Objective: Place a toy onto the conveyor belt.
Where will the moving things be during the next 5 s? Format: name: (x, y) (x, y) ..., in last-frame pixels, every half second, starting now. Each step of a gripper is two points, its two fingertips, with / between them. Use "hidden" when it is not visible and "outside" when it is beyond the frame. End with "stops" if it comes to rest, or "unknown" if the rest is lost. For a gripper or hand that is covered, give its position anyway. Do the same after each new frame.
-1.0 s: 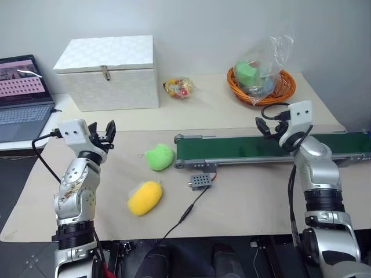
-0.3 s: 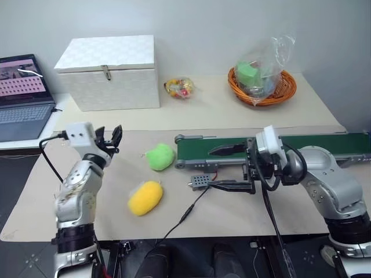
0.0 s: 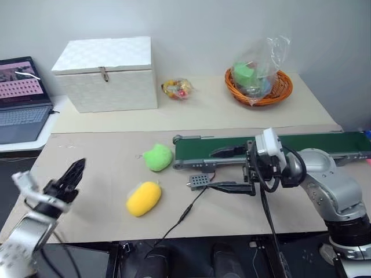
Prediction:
yellow plush toy: (146, 198) (146, 198) (146, 198) (146, 197) (150, 193) (149, 192) (151, 185) (145, 165) (143, 141) (165, 144) (187, 147)
left gripper: (85, 158)/(83, 162) (129, 188)/(130, 196) (136, 192)/(134, 199) (146, 200)/(143, 206) (146, 208)/(143, 213) (144, 201)/(141, 208) (149, 182)/(145, 192) (144, 165)/(142, 171) (143, 143)/(139, 146) (162, 142)/(159, 146) (180, 141)/(178, 147)
right gripper: (209, 155)/(207, 185) (210, 154)/(208, 184) (214, 146)/(211, 175) (213, 145)/(209, 174) (213, 145)/(209, 174) (214, 145)/(209, 172) (215, 144)/(210, 171) (215, 143)/(210, 170) (215, 143)/(210, 169) (217, 141)/(211, 168) (218, 139)/(212, 166)

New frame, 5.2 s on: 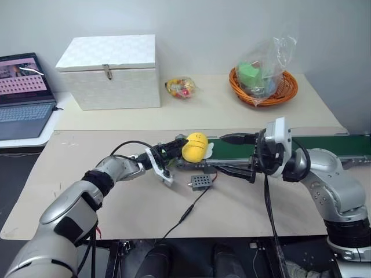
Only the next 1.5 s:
yellow plush toy: (196, 148) (221, 146) (248, 144) (271, 143)
left gripper: (187, 140)/(185, 147) (171, 133)/(173, 149) (169, 142)/(178, 162) (170, 145)/(181, 164)

